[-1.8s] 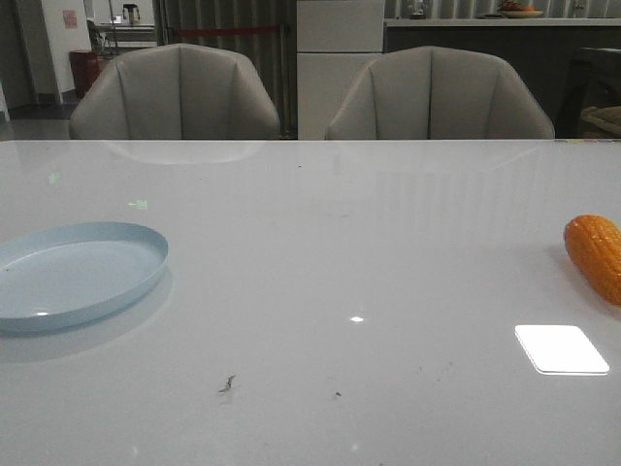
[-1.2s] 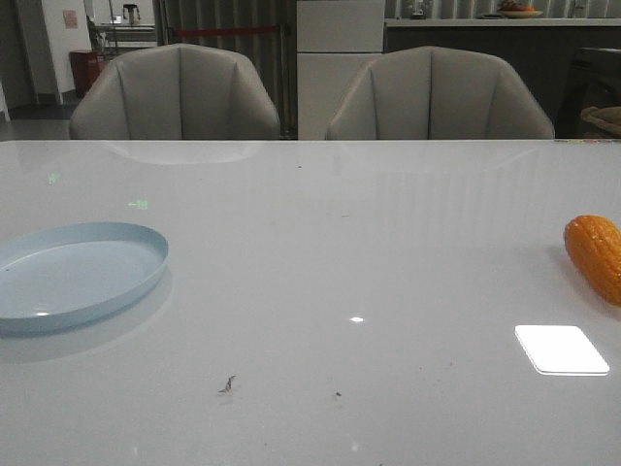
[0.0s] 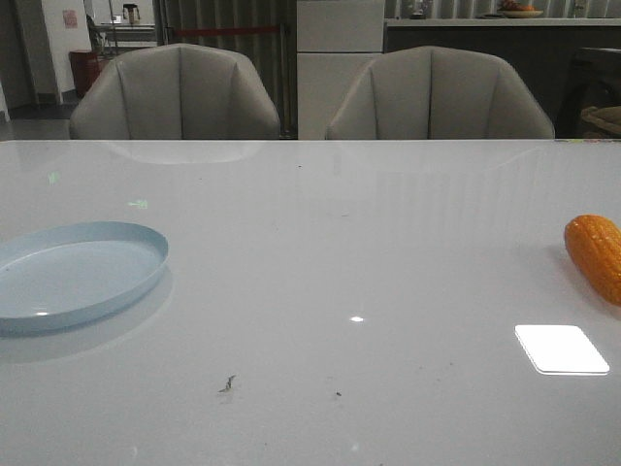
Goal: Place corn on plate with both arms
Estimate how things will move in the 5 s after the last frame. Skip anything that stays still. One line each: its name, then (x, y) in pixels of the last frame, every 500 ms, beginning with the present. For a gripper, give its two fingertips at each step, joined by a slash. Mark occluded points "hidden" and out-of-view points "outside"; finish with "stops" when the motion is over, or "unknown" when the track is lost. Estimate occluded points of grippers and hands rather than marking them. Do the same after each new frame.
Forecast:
light blue plate: (66, 276) (66, 276) (66, 276) (66, 276) (66, 276) (66, 276) (62, 274) (64, 264) (96, 189) (207, 148) (318, 159)
robot's left gripper: outside outside outside outside outside outside outside outside (3, 197)/(15, 192) (112, 145)/(122, 140) (228, 149)/(239, 145)

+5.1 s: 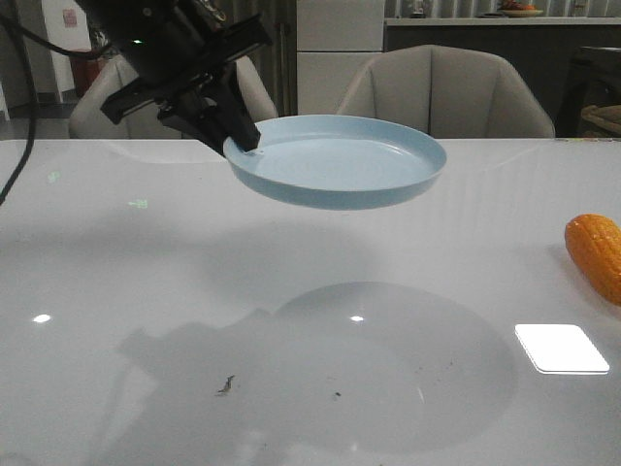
light blue plate: (335, 161) (341, 271) (340, 282) (339, 293) stops
orange corn cob: (601, 259) (601, 259) (601, 259) (601, 259) (601, 259) (601, 259) (601, 259) (600, 259) (540, 214) (480, 170) (406, 146)
robot's left gripper: (239, 155)/(250, 150) (250, 272)/(261, 268) (221, 265)/(256, 258) (179, 109)/(202, 110) (21, 1)/(48, 1) outside outside stops
robot's right gripper: outside outside outside outside outside outside outside (596, 185)/outside (583, 269)/outside (552, 216)/(599, 217) (370, 160)/(411, 153)

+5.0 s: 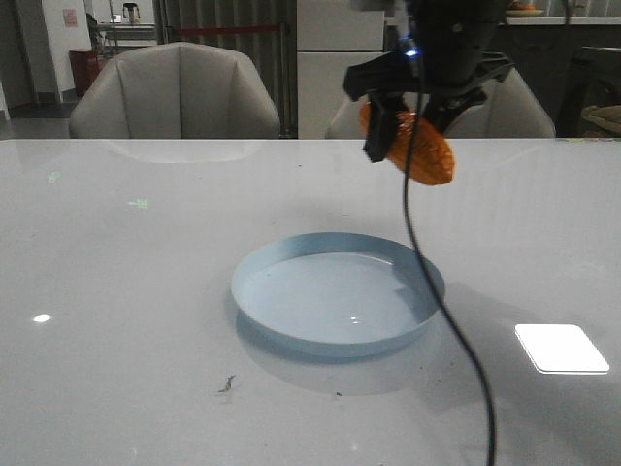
orange corn cob: (408, 142) (359, 238) (360, 261) (352, 263) stops
robot's right gripper: (375, 157)/(416, 150) (330, 270)/(370, 257) (328, 276)/(370, 263) (321, 237)/(367, 226) (335, 25)/(384, 27) outside outside outside stops

